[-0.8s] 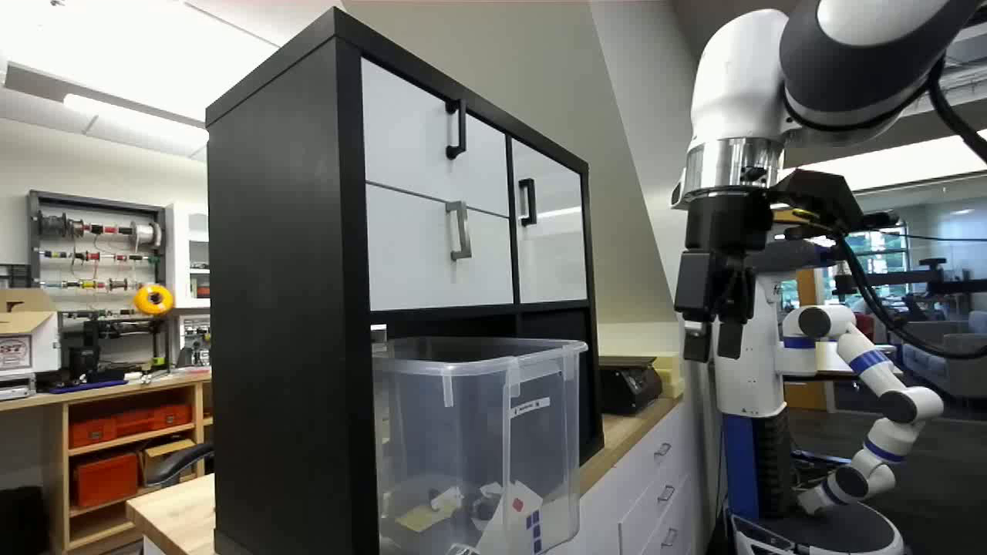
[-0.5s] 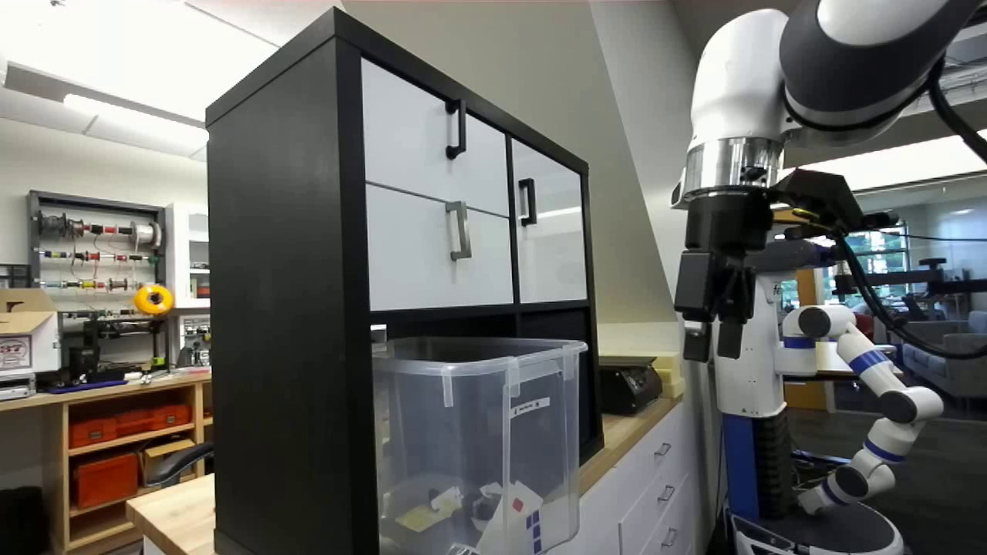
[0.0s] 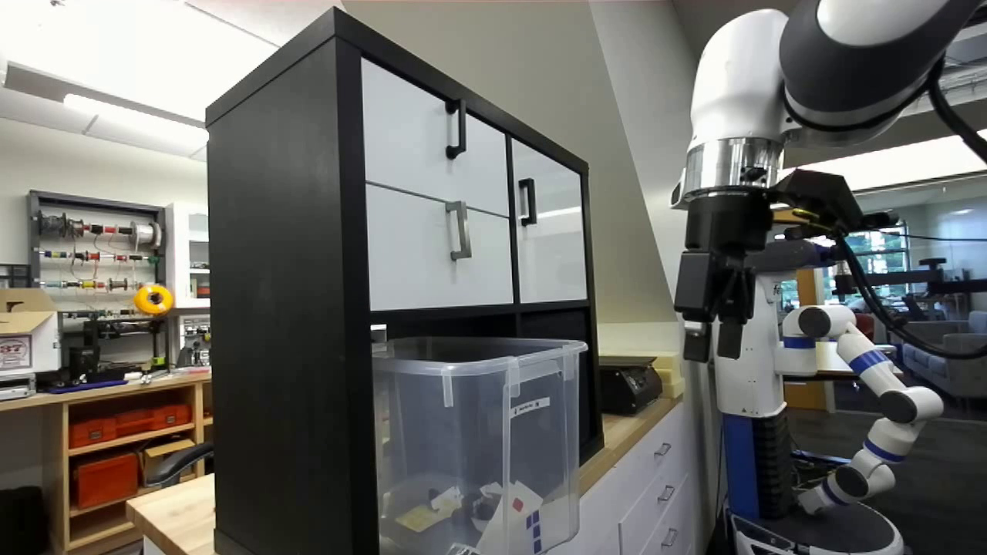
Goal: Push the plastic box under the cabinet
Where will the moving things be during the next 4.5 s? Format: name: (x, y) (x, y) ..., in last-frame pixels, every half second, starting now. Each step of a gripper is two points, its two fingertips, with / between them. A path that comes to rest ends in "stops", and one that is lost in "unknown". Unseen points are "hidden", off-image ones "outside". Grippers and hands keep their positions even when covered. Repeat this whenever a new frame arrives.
clear plastic box: (460, 453) (460, 453) (460, 453) (460, 453) (458, 453) (444, 452) (430, 451) (416, 450) stops
black robot gripper: (696, 359)/(728, 356) (680, 371)/(713, 365) (612, 385)/(648, 377) (570, 404)/(604, 394) (543, 415)/(575, 402) (525, 410)/(556, 398) (508, 409)/(540, 397) (491, 407)/(523, 396) (515, 408)/(544, 397) (548, 410)/(575, 399)

